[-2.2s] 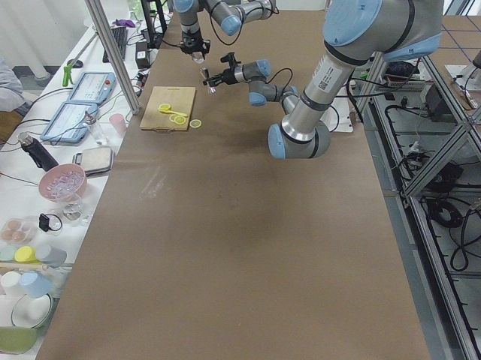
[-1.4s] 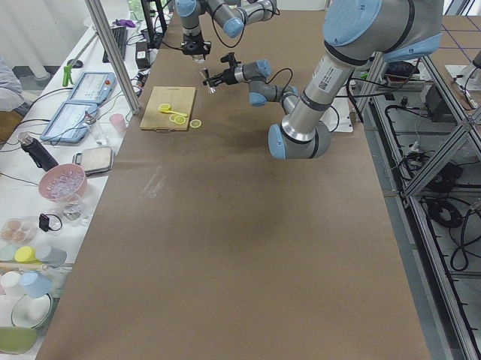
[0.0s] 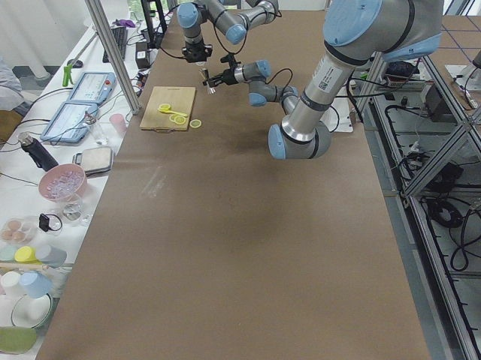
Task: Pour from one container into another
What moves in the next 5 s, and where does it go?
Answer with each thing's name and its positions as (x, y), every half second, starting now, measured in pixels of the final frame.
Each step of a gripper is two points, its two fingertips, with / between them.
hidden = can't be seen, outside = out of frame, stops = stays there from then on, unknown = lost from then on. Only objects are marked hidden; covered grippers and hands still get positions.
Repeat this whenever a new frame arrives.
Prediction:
small clear glass cup: (200, 61) (199, 61) (199, 61) (197, 61) (195, 58) (199, 48) (202, 37) (207, 32) (214, 37) (222, 43) (220, 47)
steel jigger: (208, 80) (208, 81) (208, 82) (207, 83) (207, 84) (203, 94) (198, 105) (197, 122) (202, 151) (208, 180) (216, 197)
robot's left gripper: (204, 84)/(206, 83) (204, 85)/(205, 83) (204, 85)/(205, 84) (204, 86)/(205, 85) (203, 85)/(205, 84) (199, 86)/(201, 85) (191, 98)/(194, 96) (194, 126)/(196, 124) (193, 150)/(196, 148) (204, 185)/(205, 182) (216, 205)/(216, 200)
robot's right gripper: (211, 64)/(202, 66) (210, 64)/(201, 66) (209, 64)/(200, 66) (209, 66)/(200, 68) (206, 64)/(196, 65) (200, 47)/(191, 47) (205, 37)/(196, 37) (218, 39)/(209, 39) (229, 43)/(222, 44) (231, 50)/(223, 50) (227, 54)/(220, 55)

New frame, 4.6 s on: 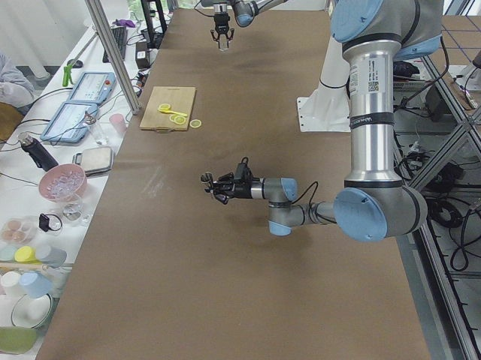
small clear glass cup: (223, 44) (219, 48) (217, 51) (216, 53) stops
steel jigger: (209, 186) (218, 199) (223, 206) (224, 208) (226, 210) (228, 211) stops
robot's left gripper: (206, 190)/(208, 186) (217, 206)/(217, 202) (220, 213)/(220, 209) (221, 215)/(221, 211) (223, 215)/(222, 211) (225, 219)/(224, 207) (228, 220)/(228, 201) (230, 219)/(229, 201) (231, 211)/(231, 193) (233, 186)/(234, 169) (235, 148)/(240, 135)
robot's right gripper: (230, 51)/(223, 51) (226, 55)/(219, 56) (222, 57)/(215, 58) stops

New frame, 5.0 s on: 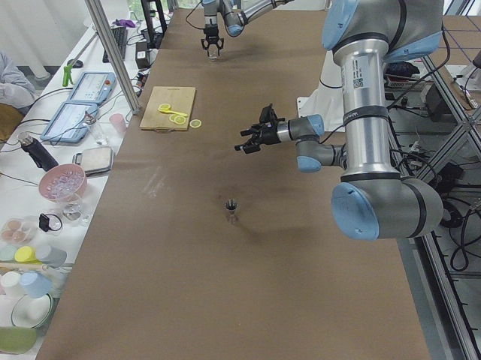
robot's left gripper: (235, 148)/(240, 134) (211, 153)/(218, 138) (195, 188)/(196, 168) (198, 237)/(199, 212) (213, 264)/(213, 236) (218, 267)/(217, 238) (218, 264)/(217, 236) (218, 251)/(218, 223) (220, 256)/(219, 227) (217, 259)/(216, 230) (209, 260)/(208, 231)
robot's right gripper: (222, 58)/(212, 59) (222, 58)/(212, 59) (223, 58)/(211, 59) (223, 57)/(209, 58) (219, 57)/(205, 57) (207, 52)/(195, 48) (201, 37)/(192, 31) (203, 19)/(199, 10) (214, 5)/outside (227, 3)/outside (234, 6)/outside

